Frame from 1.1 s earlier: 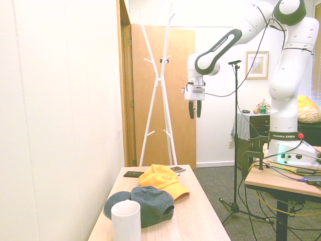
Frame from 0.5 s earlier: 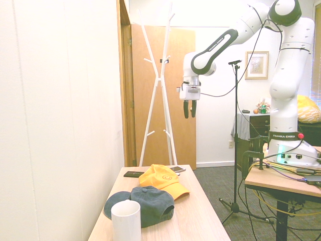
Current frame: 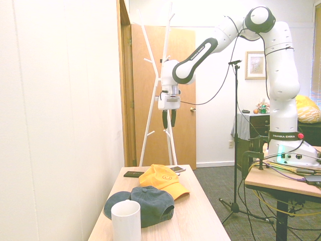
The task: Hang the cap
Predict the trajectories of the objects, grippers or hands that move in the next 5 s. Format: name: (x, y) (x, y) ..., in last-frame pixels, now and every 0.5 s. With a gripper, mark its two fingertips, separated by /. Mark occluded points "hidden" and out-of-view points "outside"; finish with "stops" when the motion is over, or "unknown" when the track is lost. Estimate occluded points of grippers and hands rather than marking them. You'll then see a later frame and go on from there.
yellow smiley cap: (162, 182) (162, 182) (162, 182) (162, 182) (162, 182) (162, 182) (162, 181) (158, 170) (157, 150) (161, 129) (167, 112)
robot gripper: (166, 128)/(173, 127) (149, 147)/(157, 144) (148, 163)/(155, 158) (151, 169)/(157, 162) (151, 170)/(157, 165) (152, 170)/(155, 167) (152, 168)/(154, 167) (152, 156)/(154, 155) (153, 134)/(155, 133) (158, 114)/(160, 113) (164, 98)/(165, 97)

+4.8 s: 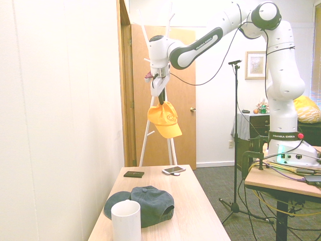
yellow smiley cap: (165, 119) (171, 101) (169, 85) (165, 72) (163, 61) (165, 57) (170, 57) (171, 67) (171, 69) (169, 74) (168, 77)
robot gripper: (161, 105)/(163, 103) (167, 88)/(169, 86) (166, 72)/(168, 70) (163, 59)/(164, 57) (161, 48)/(162, 47) (161, 44)/(162, 43) (167, 44)/(169, 42) (168, 54)/(170, 52) (169, 56)/(171, 54) (167, 58)/(170, 52) (161, 59)/(167, 53)

